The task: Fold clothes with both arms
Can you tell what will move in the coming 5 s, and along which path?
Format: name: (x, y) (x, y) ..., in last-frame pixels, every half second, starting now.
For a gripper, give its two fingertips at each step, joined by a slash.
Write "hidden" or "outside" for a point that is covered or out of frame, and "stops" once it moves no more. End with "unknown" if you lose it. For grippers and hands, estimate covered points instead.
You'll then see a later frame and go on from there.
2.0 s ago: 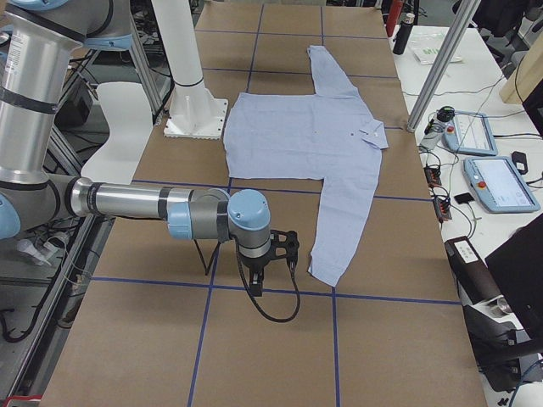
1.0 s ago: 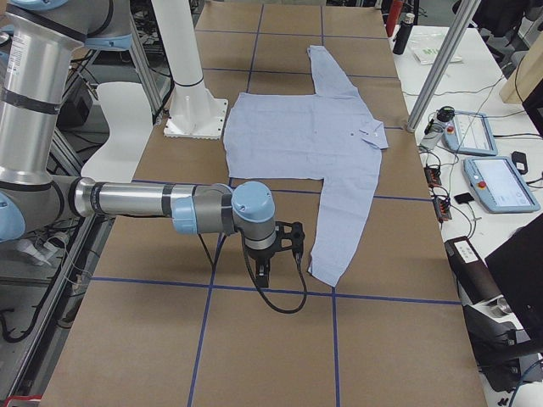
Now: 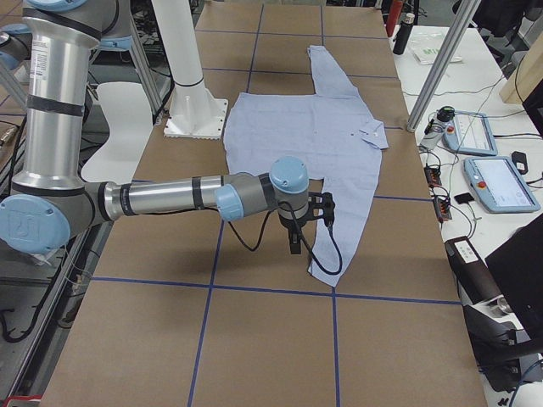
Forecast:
robot's right gripper: (295, 222)/(296, 249) (308, 237)/(313, 263) (312, 244)/(319, 267) (309, 256)/(318, 276) (311, 261)/(319, 277) (315, 263)/(322, 275) (314, 265)/(321, 277) (313, 267)/(319, 278) (312, 269)/(318, 280) (313, 271)/(317, 279) (316, 273)/(316, 273)

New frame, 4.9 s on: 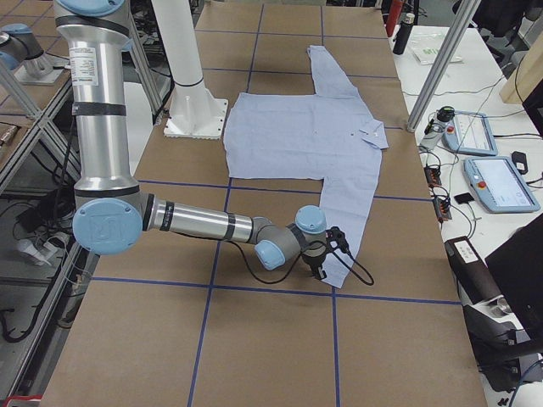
robot's right gripper: (315, 273)/(315, 274) (318, 270)/(318, 270) (317, 266)/(319, 269) (313, 260)/(319, 277) (314, 254)/(321, 268) (312, 257)/(322, 269) (311, 262)/(321, 273) (314, 264)/(322, 271) (319, 267)/(321, 269) (331, 259)/(331, 259) (343, 201)/(343, 201)

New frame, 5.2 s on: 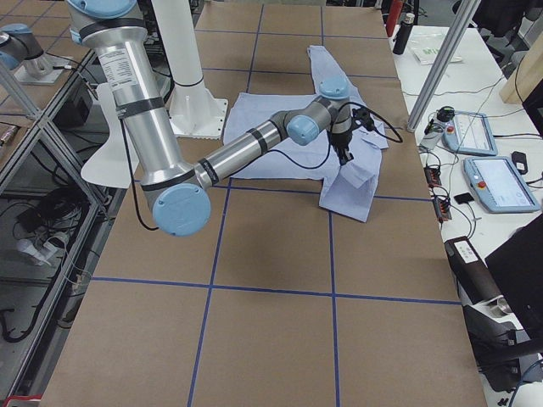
light blue long-sleeved shirt: (311, 141) (309, 137) (307, 134) (306, 131) stops
robot's right gripper: (344, 175)/(344, 175) (338, 125)/(338, 126) (346, 96)/(346, 96) (334, 92)/(334, 92) (333, 81)/(334, 86) (333, 83)/(336, 94) (334, 97)/(336, 112) (329, 107)/(329, 120) (328, 111)/(328, 122) (327, 113)/(327, 123) (328, 115)/(328, 122)

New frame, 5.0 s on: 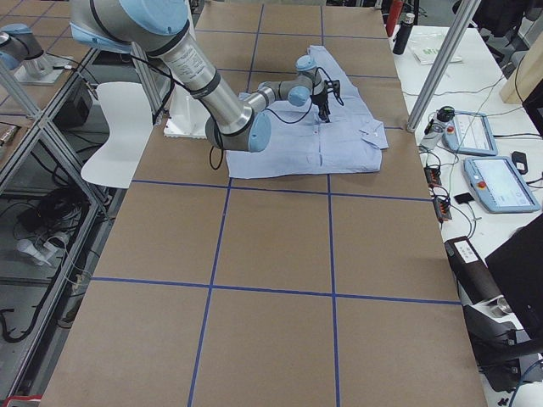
robot's left gripper: outside outside outside outside outside outside outside outside outside/(310, 0) (323, 7)/(321, 13) (320, 25)/(320, 30)
robot's right gripper: (328, 116)/(328, 122) (329, 117)/(329, 117) (329, 105)/(329, 105) (326, 100)/(326, 100) (323, 93)/(323, 94) (326, 82)/(325, 93) (335, 83)/(334, 96) (335, 101)/(338, 116) (327, 137)/(336, 155) (308, 193)/(320, 217) (289, 218)/(300, 244)

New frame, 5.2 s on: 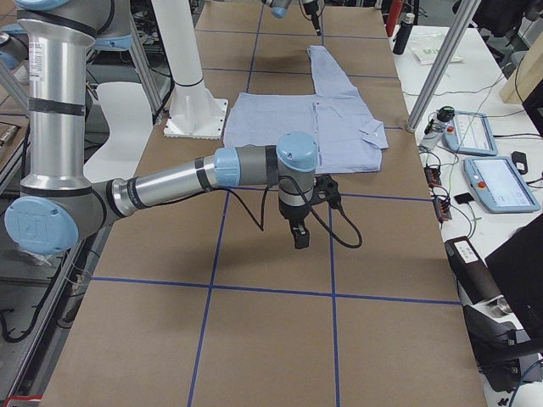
robot's left gripper: (319, 30)/(319, 35) (316, 38)/(317, 42) (312, 45)/(313, 49) (312, 46)/(313, 50) (311, 46)/(312, 51) (311, 47)/(311, 52) (311, 50)/(312, 52) (313, 51)/(313, 51) (317, 49)/(317, 49) (323, 55)/(323, 56) (319, 68)/(319, 68)

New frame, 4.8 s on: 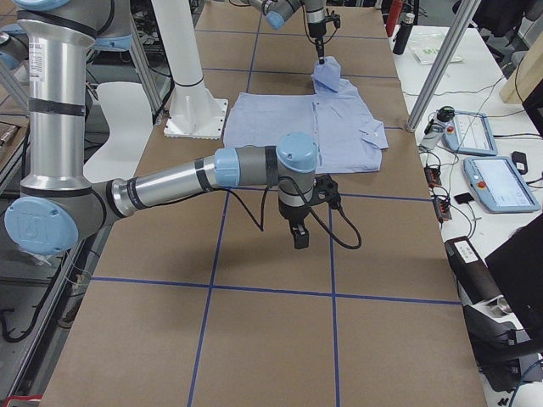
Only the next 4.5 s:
robot's left gripper: (322, 63)/(322, 63) (318, 72)/(319, 72) (328, 84)/(328, 85) (326, 96)/(327, 97) (324, 110)/(325, 111) (322, 109)/(329, 116) (319, 105)/(326, 113) (304, 81)/(306, 89) (285, 66)/(284, 72) (269, 65)/(268, 71)
robot's right gripper: (288, 219)/(298, 246) (289, 219)/(298, 245) (289, 218)/(299, 245) (289, 218)/(299, 245) (289, 219)/(298, 245) (289, 219)/(298, 245) (293, 214)/(301, 241) (302, 191)/(307, 216) (285, 160)/(286, 184) (262, 140)/(259, 161)

